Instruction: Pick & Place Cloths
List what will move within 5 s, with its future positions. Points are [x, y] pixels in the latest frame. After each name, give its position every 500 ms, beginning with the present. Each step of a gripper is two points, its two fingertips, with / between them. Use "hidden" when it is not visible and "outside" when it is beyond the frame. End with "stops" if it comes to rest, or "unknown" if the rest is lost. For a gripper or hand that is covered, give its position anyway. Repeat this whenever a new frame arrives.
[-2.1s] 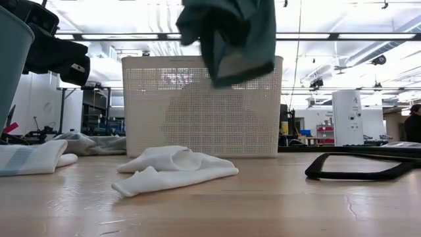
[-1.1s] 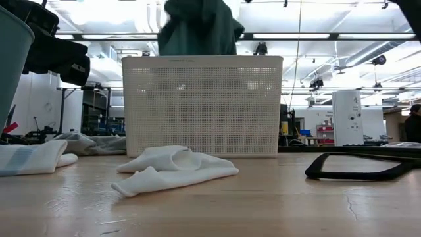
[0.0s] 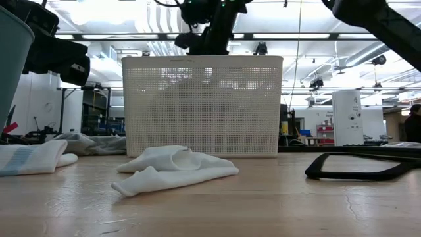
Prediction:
robot's right gripper: [197, 84]/[210, 88] [219, 37]/[229, 44] [231, 9]/[231, 9] [282, 3]/[282, 3] outside outside [340, 10]/[340, 10] [331, 33]/[331, 33] stops

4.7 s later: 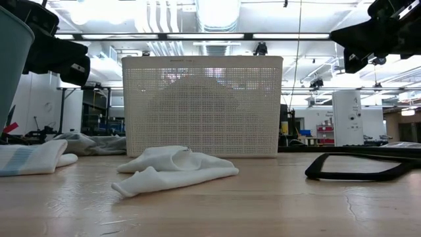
white cloth: [174, 169] [174, 169] [174, 169] [174, 169] [174, 169] [174, 169] [174, 169] [174, 169] [174, 170] [173, 163] [125, 84]
robot's left gripper: [87, 54]/[85, 52] [87, 54]/[85, 53] [87, 53]/[85, 52] outside outside [189, 0]/outside [222, 10]/outside [209, 84]/[208, 69] [192, 152]/[188, 152] [199, 155]/[199, 155] [169, 46]/[169, 45]

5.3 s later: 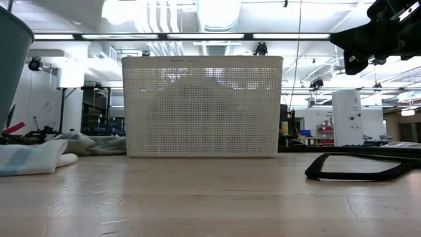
robot's left gripper: outside outside outside outside [59, 18]/outside [69, 92]/[71, 85] [54, 143]/[52, 140] [51, 169]/[44, 170] [64, 157]/[63, 157] [72, 66]/[72, 64] outside

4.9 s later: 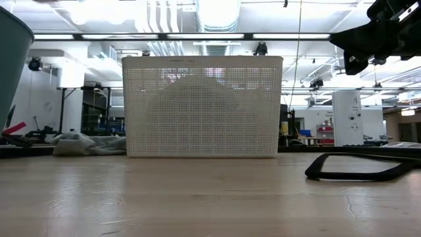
robot's left gripper: outside outside outside outside outside [82, 28]/[86, 15] [92, 35]/[101, 29] [99, 45]/[109, 43] [108, 69]/[117, 68] [120, 96]/[129, 95] [113, 111]/[123, 109]

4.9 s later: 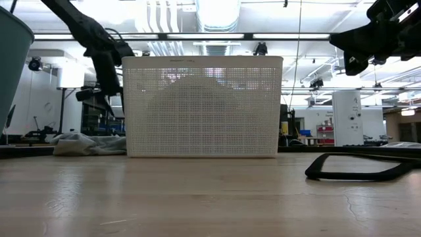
small light grey cloth: hidden hidden hidden hidden [109, 104] [114, 75] [125, 55] [137, 41] [137, 8] hidden hidden
robot's left gripper: [114, 108]/[124, 106] [110, 128]/[120, 127] [110, 137]/[118, 137] [113, 125]/[113, 125] [111, 89]/[111, 89] [113, 58]/[113, 58] [126, 37]/[126, 37] [137, 23]/[137, 23] outside outside outside

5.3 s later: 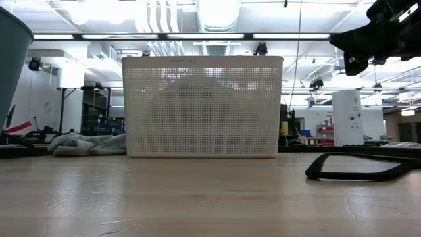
large grey cloth: [89, 145] [89, 145] [89, 145] [89, 145] [89, 145] [89, 145] [89, 145] [89, 145] [98, 136] [137, 89] [176, 42]
robot's left gripper: outside outside outside [68, 67]/[83, 63] [72, 102]/[84, 105] [68, 118]/[78, 123] [75, 136]/[82, 141] [70, 146]/[72, 148] [85, 132]/[85, 132] [117, 51]/[117, 51] outside

